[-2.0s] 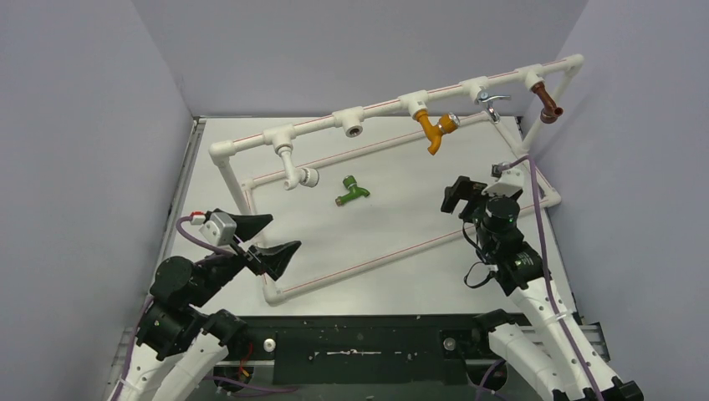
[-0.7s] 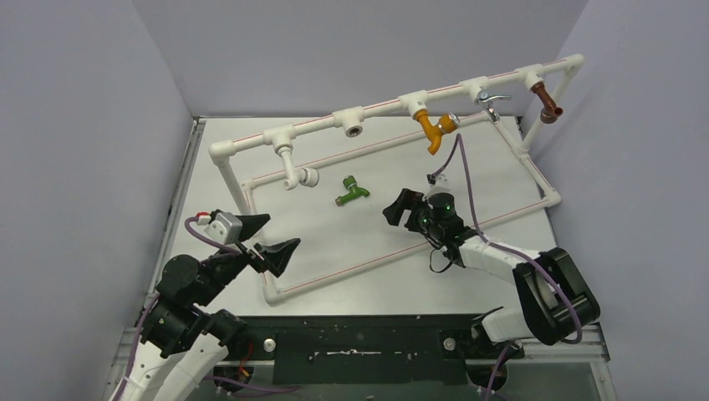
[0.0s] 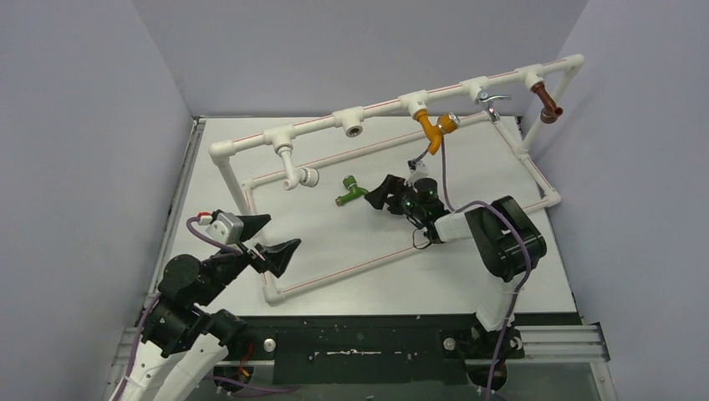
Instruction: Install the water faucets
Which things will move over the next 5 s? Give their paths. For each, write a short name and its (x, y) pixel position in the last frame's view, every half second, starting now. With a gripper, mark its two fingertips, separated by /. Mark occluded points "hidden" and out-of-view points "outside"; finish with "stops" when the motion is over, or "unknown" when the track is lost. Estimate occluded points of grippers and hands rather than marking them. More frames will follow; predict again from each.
green faucet: (352, 192) (352, 192) (352, 192) (352, 192) (352, 195) (355, 211) (359, 220) (348, 228) (335, 237) (327, 242) (323, 245)
robot's left gripper: (269, 214)/(299, 237) (269, 214)/(299, 237) (270, 214)/(299, 238) (270, 215)/(299, 238) (270, 215)/(299, 239) (270, 215)/(299, 239) (273, 216)/(302, 237) (274, 224)/(301, 237) (291, 237)/(312, 246) (306, 249)/(318, 255) (314, 256)/(320, 259)
robot's right gripper: (367, 196)/(386, 199) (359, 185)/(376, 183) (348, 185)/(364, 179) (339, 188)/(355, 179) (342, 188)/(350, 183) (343, 207)/(352, 201) (352, 209)/(362, 203) (336, 218)/(346, 211) (326, 228)/(338, 222) (314, 233)/(326, 226) (310, 234)/(323, 226)

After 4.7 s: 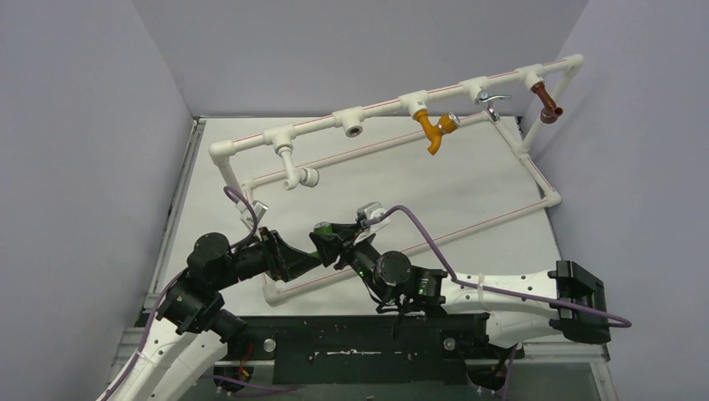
green faucet: (323, 245) (322, 245) (321, 246) (318, 249) (317, 254) (317, 255) stops
robot's left gripper: (310, 254)/(320, 258) (316, 257)/(320, 259) (315, 257)/(319, 259) (311, 258)/(315, 262) (310, 262)/(313, 267) (311, 264)/(311, 272) stops
robot's right gripper: (313, 232)/(325, 225) (310, 234)/(324, 227) (305, 237)/(326, 225) (323, 222)/(347, 205) (332, 251)/(340, 225) (331, 268)/(330, 244) (324, 274)/(322, 253) (318, 281)/(316, 265) (319, 280)/(317, 263) (320, 279)/(319, 260) (321, 274)/(320, 261)

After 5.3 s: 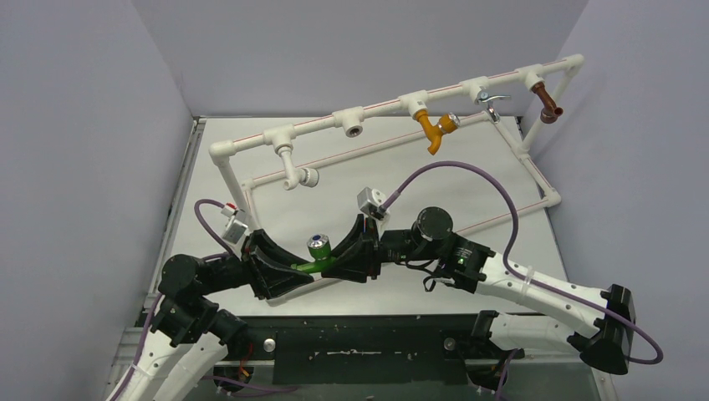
green faucet: (318, 259) (323, 257) (339, 237) (349, 221) (358, 208) (357, 208) (366, 198) (374, 185) (369, 181) (369, 172) (368, 165)
robot's left gripper: (313, 266)/(312, 275) (312, 252)/(315, 275) (267, 195)/(292, 217) (235, 140)/(274, 146) (222, 108)/(265, 109) (197, 100)/(237, 96) (205, 111)/(240, 107) (204, 124)/(235, 117) (207, 126)/(238, 118) stops
robot's right gripper: (322, 270)/(321, 263) (328, 267)/(328, 259) (349, 241)/(352, 233) (359, 224)/(365, 217) (357, 220)/(363, 213) (353, 222)/(359, 215) (364, 211)/(371, 204) (375, 191)/(384, 186) (364, 189)/(374, 185) (366, 179)/(375, 175) (365, 174)/(375, 170)

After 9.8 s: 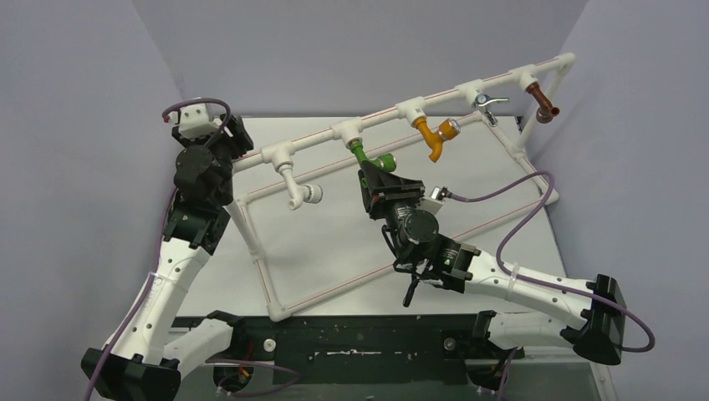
robot's right gripper: (364, 163)/(362, 169) (365, 163)/(361, 169) (366, 163)/(361, 169) (366, 163)/(361, 170) (367, 163)/(360, 171) (370, 158)/(358, 175) (371, 162)/(360, 184) (391, 174)/(393, 192) (388, 180)/(416, 171) (369, 203)/(399, 165) (360, 206)/(375, 175)

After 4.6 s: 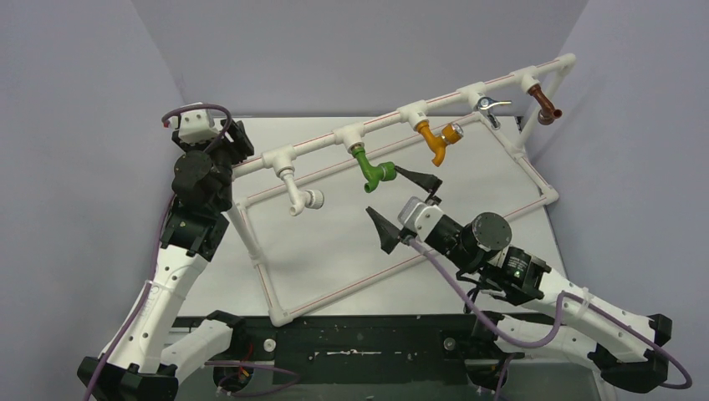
green faucet: (373, 170) (373, 169) (372, 169) (371, 169) (369, 169) (367, 170) (364, 170) (361, 170) stops
robot's right gripper: (367, 207)/(393, 167) (360, 199)/(374, 173) (364, 178)/(376, 159) (364, 171)/(368, 165) (363, 171)/(369, 164) (363, 170)/(373, 163) (363, 168)/(373, 165) (364, 165)/(370, 168) (365, 164)/(366, 170) (366, 164)/(364, 171) (365, 159)/(360, 177)

